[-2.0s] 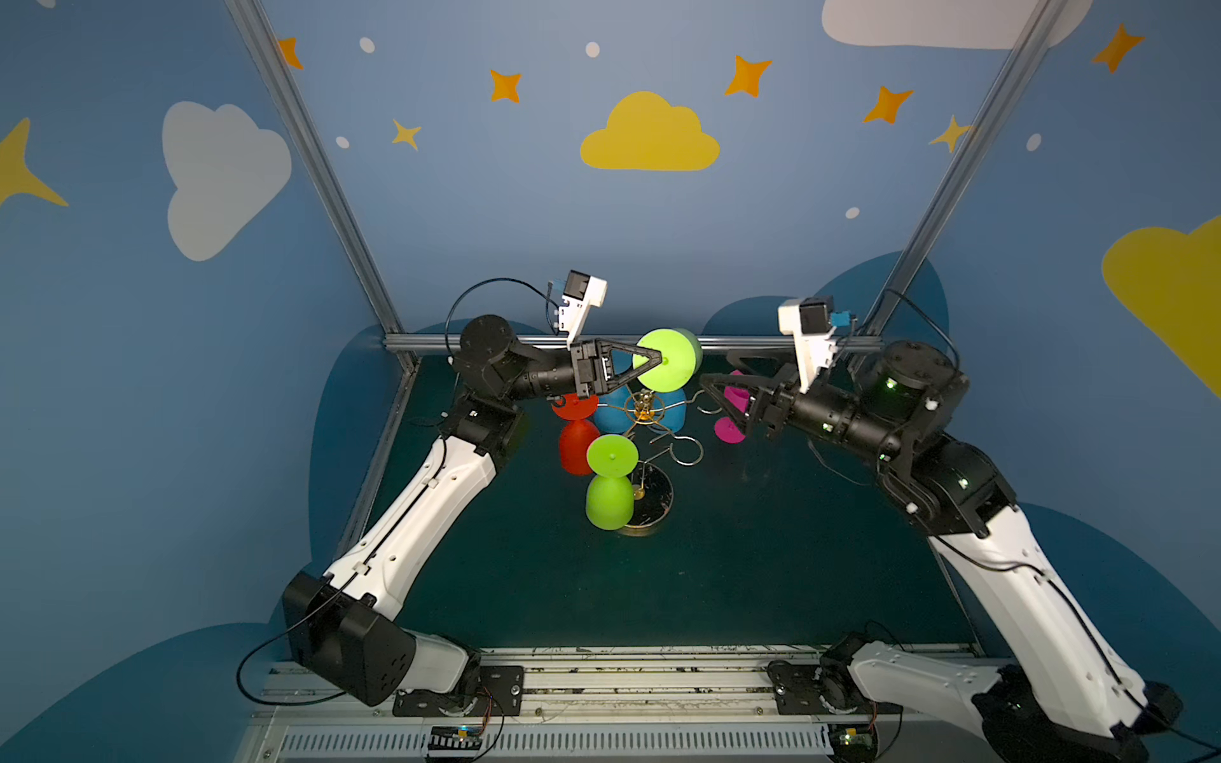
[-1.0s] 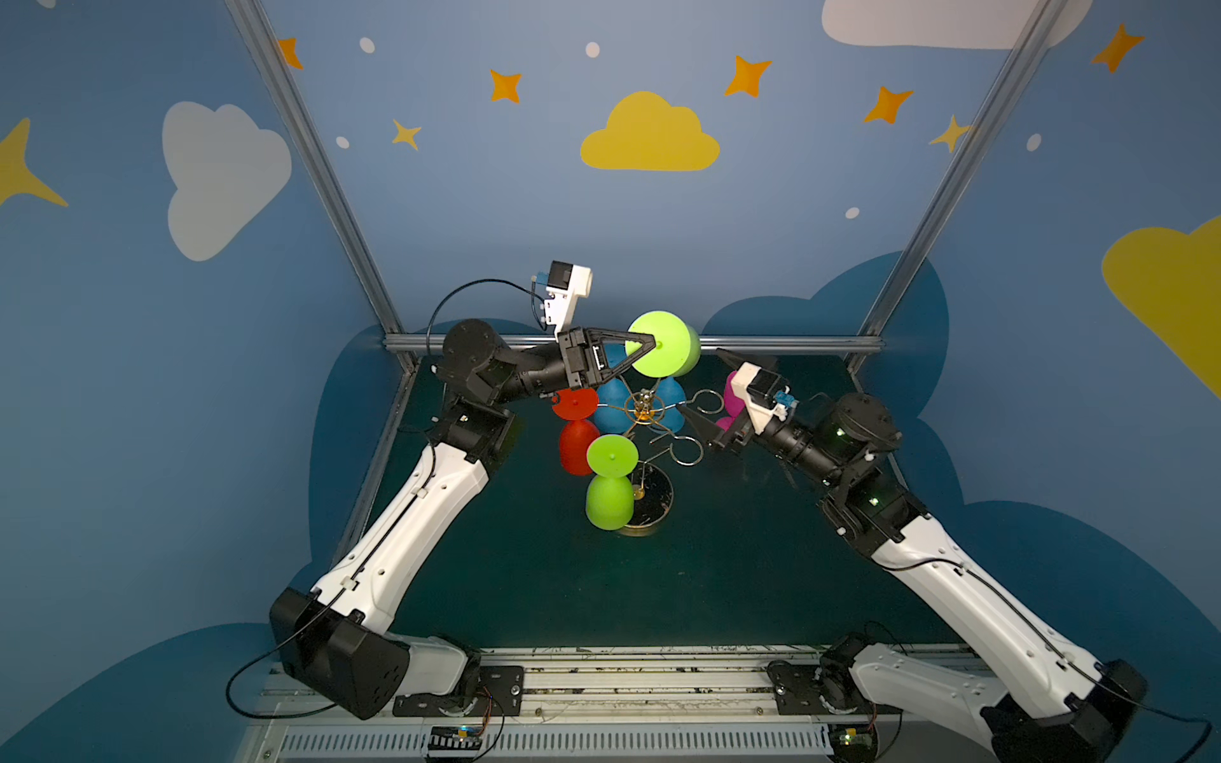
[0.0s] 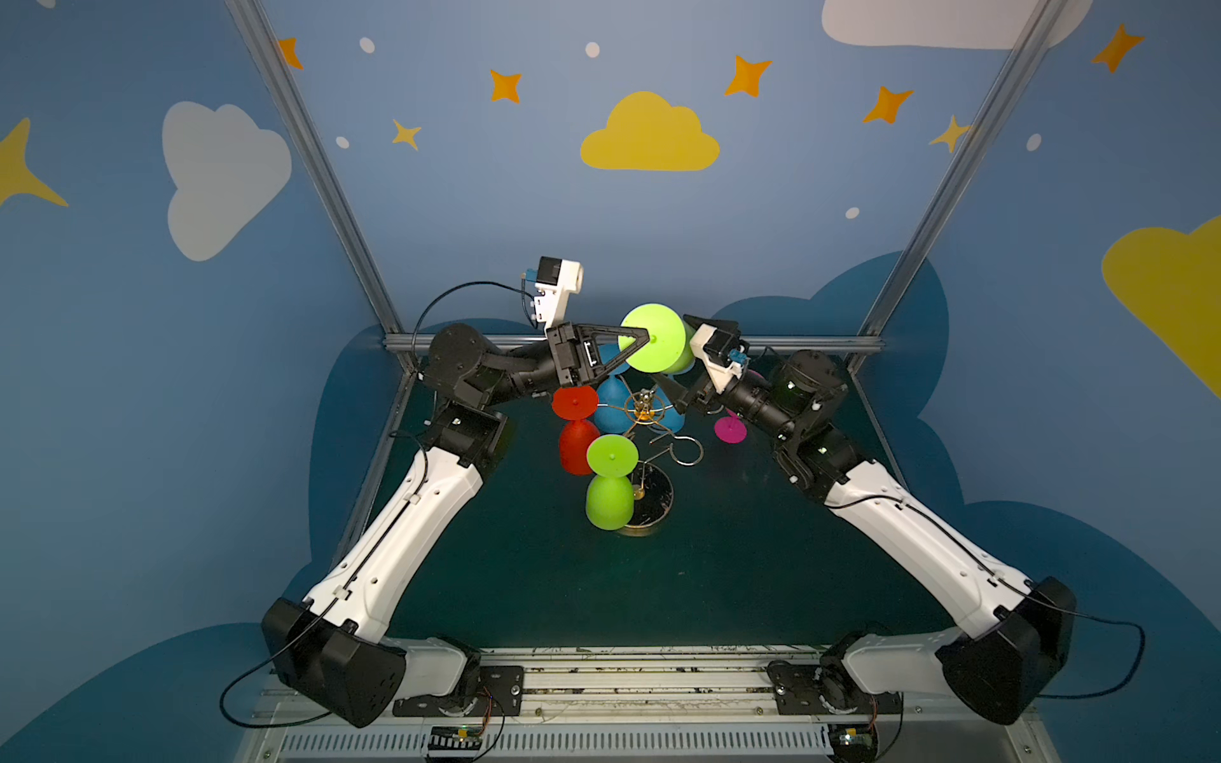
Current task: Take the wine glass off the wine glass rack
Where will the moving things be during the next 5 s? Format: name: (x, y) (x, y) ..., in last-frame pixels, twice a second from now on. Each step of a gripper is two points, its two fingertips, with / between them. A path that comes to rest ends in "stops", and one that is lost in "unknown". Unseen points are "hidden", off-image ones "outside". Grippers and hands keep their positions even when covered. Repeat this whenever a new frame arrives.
green plastic wine glass: (658, 340) (685, 346) (712, 352) (733, 373) (720, 382) (691, 397) (694, 401) (708, 393) (703, 388) (698, 383) (714, 384)
left gripper: (649, 332)/(649, 340) (646, 335)/(644, 344) (643, 337)/(640, 348) (638, 332)/(656, 360) (649, 338)/(669, 379) (658, 341)/(674, 378) (654, 343)/(662, 353) (647, 349)/(654, 355) (642, 347)/(649, 352) (637, 344)/(643, 350) (616, 341)/(640, 356)
right gripper: (654, 376)/(685, 317) (674, 386)/(711, 334) (694, 397)/(737, 351) (721, 425)/(762, 381) (715, 437)/(755, 395) (693, 450)/(731, 404) (694, 450)/(733, 408) (712, 433)/(757, 414) (721, 419)/(752, 402) (731, 404)/(746, 390) (756, 404)/(766, 390)

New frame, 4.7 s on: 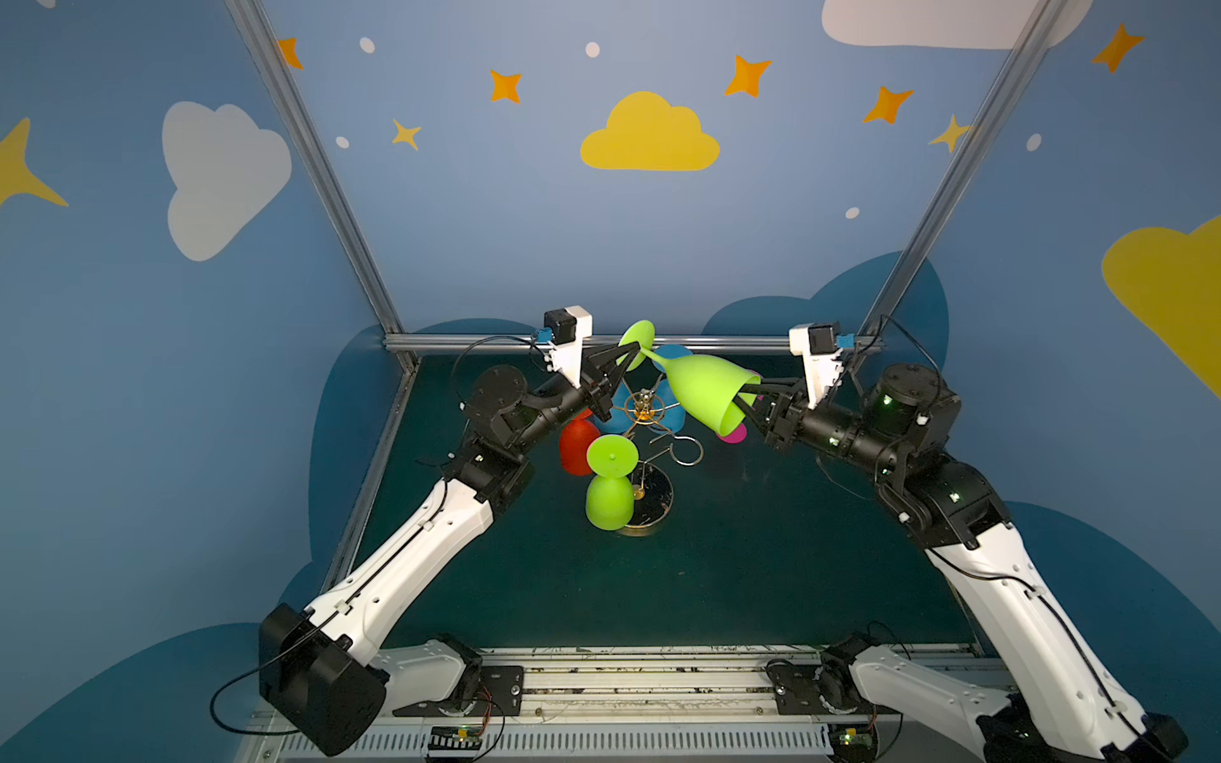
green plastic wine glass: (696, 381) (725, 386) (801, 422) (814, 467) (801, 441) (791, 411) stops
left gripper: (635, 343)/(641, 349) (604, 339)/(640, 361) (556, 364)/(557, 381) (507, 385)/(512, 402) (503, 381)/(509, 401) (501, 381)/(507, 401) (499, 381)/(505, 401) (498, 381)/(503, 401) (495, 381)/(501, 401) stops
right gripper: (735, 399)/(744, 385) (770, 407)/(780, 392) (845, 445)/(853, 433) (845, 476)/(846, 460) (817, 433)/(817, 418) (801, 400)/(803, 387) (802, 398)/(804, 385) (814, 395)/(812, 380) (801, 399)/(797, 388) (762, 459)/(764, 450) (717, 513)/(719, 504)

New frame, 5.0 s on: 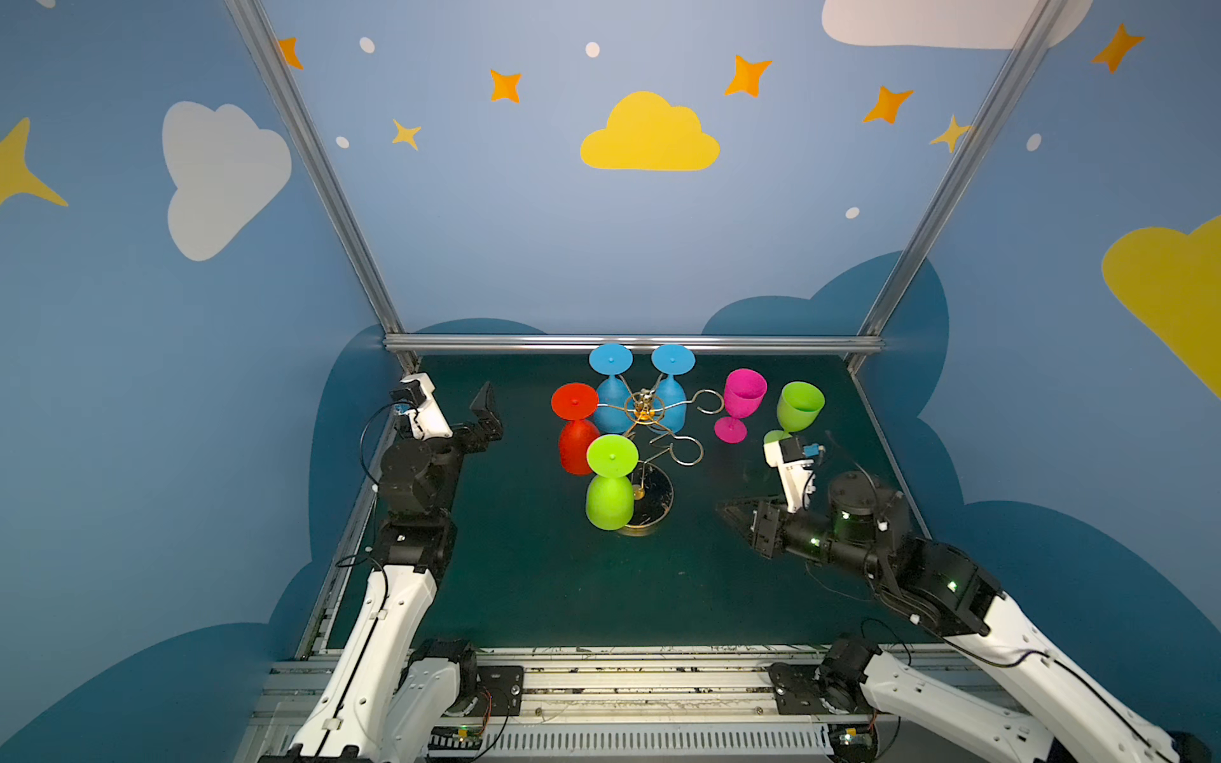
right gripper: (717, 513)/(719, 504) (666, 505)/(667, 494) (636, 493)/(639, 482) (624, 482)/(628, 471) (616, 477)/(618, 467) (618, 467)/(620, 460) (614, 465)/(616, 458) (614, 462)/(616, 456) (616, 454)/(618, 448) stops

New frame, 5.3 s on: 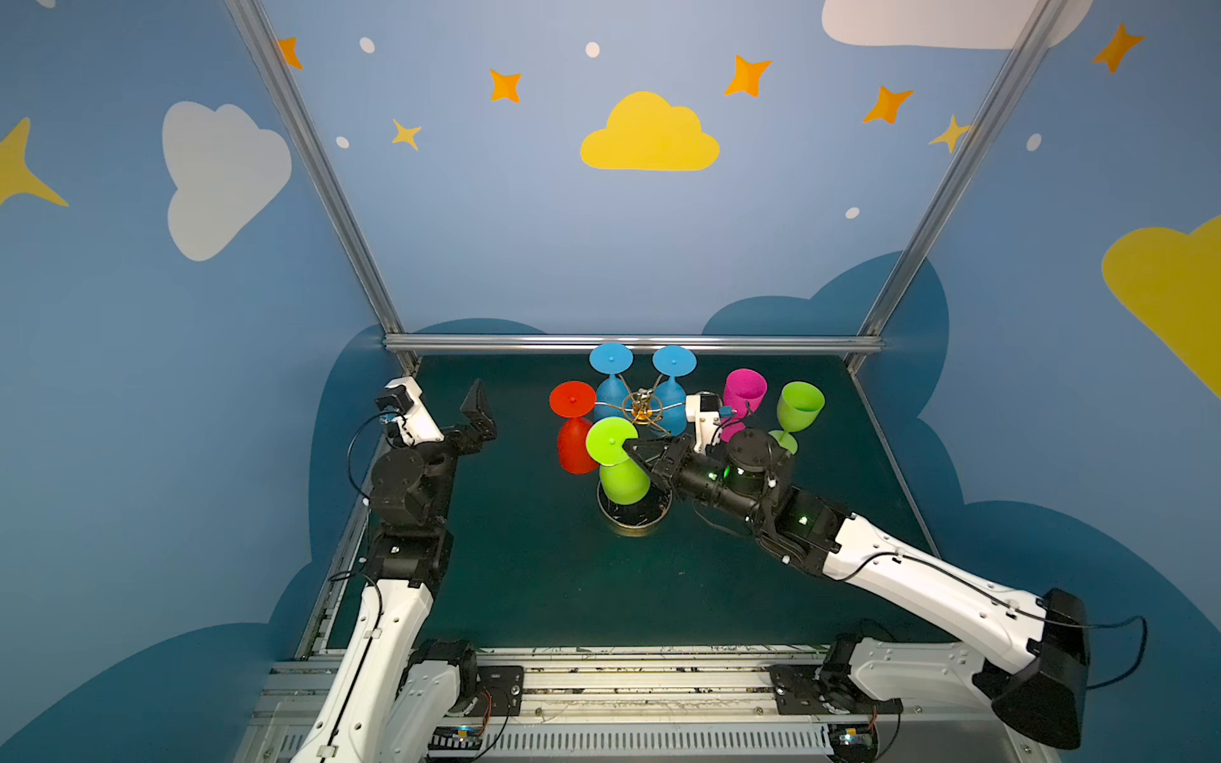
green plastic wine glass: (618, 462) (615, 459) (613, 456) (608, 454) (607, 456) (603, 454) (601, 458) (603, 458) (603, 456) (597, 449) (595, 446)
left gripper: (477, 380)/(485, 401) (477, 380)/(485, 401) (477, 380)/(485, 401) (478, 389)/(486, 407) (516, 411)/(520, 422) (542, 429)/(542, 439) (576, 441)/(576, 450) (574, 441)/(574, 450) (577, 438)/(577, 446) (579, 433)/(579, 440) (584, 429)/(584, 436)

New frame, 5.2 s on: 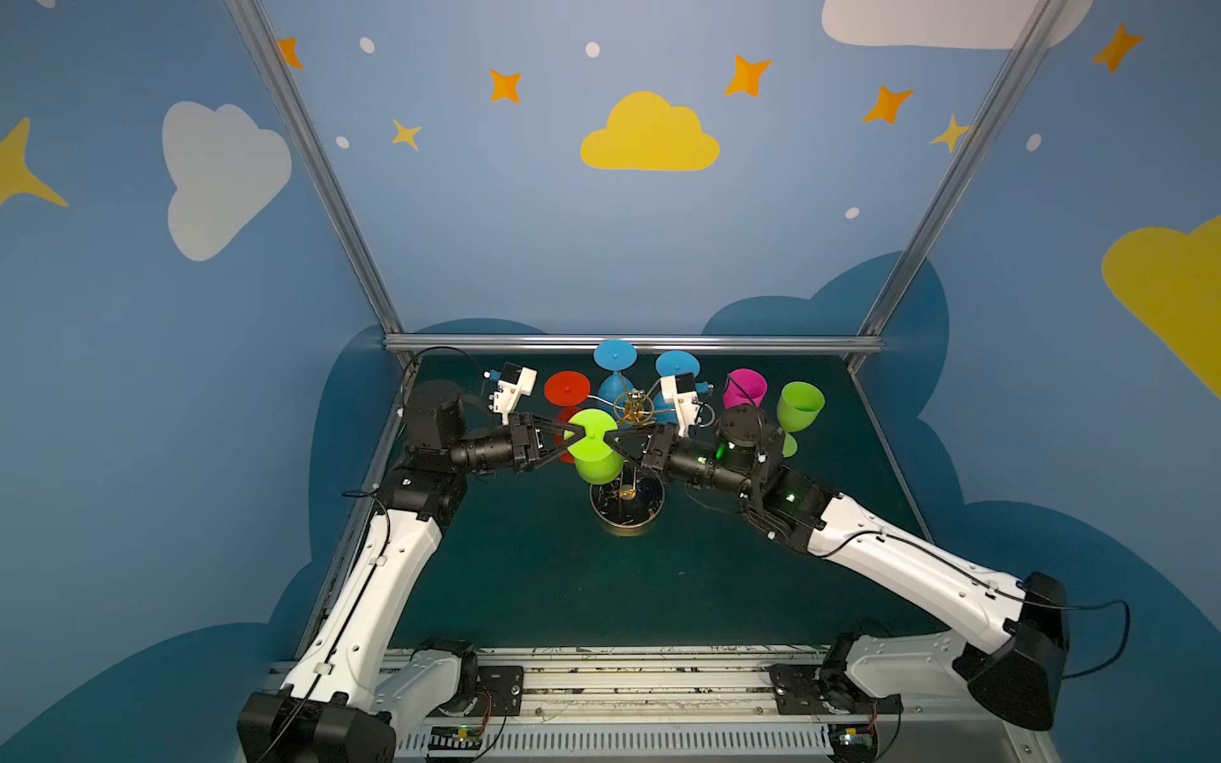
green plastic wine glass: (595, 446) (593, 446) (591, 446) (589, 441) (578, 441) (579, 432) (581, 426) (583, 423) (579, 422) (569, 417) (529, 386)
red plastic wine glass: (570, 418) (570, 418) (570, 418) (576, 408) (582, 399) stops
left gripper: (586, 427)/(586, 435) (587, 426)/(587, 433) (588, 425)/(588, 431) (588, 418)/(588, 423) (582, 416)/(582, 423) (583, 407)/(583, 415) (588, 402)/(588, 409) (591, 401)/(591, 408) (589, 399)/(589, 407) (578, 394)/(578, 402) (530, 365)/(531, 372)
right gripper: (603, 437)/(605, 431) (603, 436)/(605, 430) (609, 437)/(610, 427) (635, 446)/(637, 429) (662, 443)/(658, 429) (684, 446)/(680, 432) (706, 445)/(703, 432) (720, 446)/(718, 433) (730, 448)/(728, 434) (735, 453)/(734, 438) (735, 444)/(747, 430)

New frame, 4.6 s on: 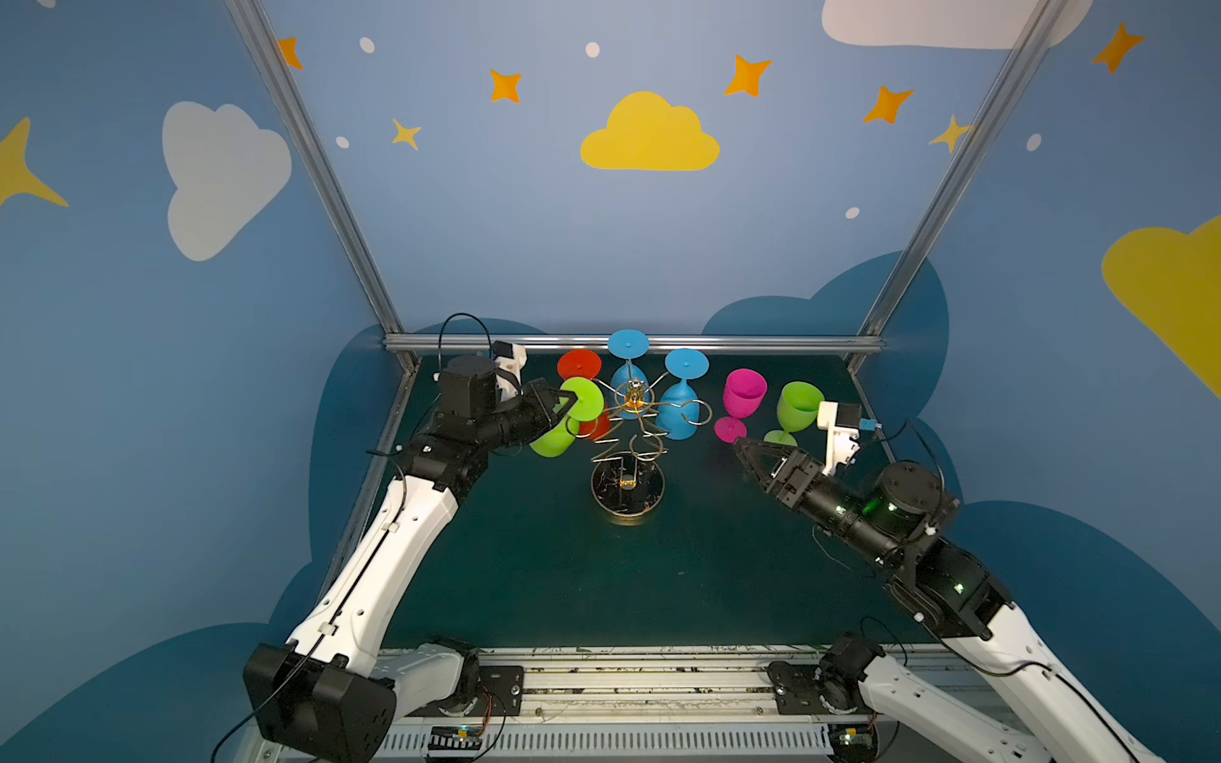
green plastic wine glass: (567, 416) (520, 379) (473, 341) (536, 328) (628, 347) (652, 356) (668, 362) (691, 367) (737, 377) (733, 393) (718, 408)
left gripper: (576, 393)/(576, 401) (518, 358)/(520, 365) (460, 322)/(464, 330) (515, 310)/(518, 317) (605, 319)/(605, 326) (632, 329)/(632, 336) (651, 336)/(651, 344) (650, 338)/(651, 347) (634, 337)/(640, 351) (643, 341)/(658, 362) (668, 351)/(680, 376)
right gripper: (736, 454)/(735, 439) (734, 442)/(750, 427) (733, 429)/(765, 416) (709, 424)/(745, 388) (685, 414)/(721, 359) (663, 404)/(702, 350) (647, 397)/(691, 343) (668, 405)/(716, 357) (713, 422)/(761, 386) (710, 431)/(756, 399) (700, 442)/(742, 407)

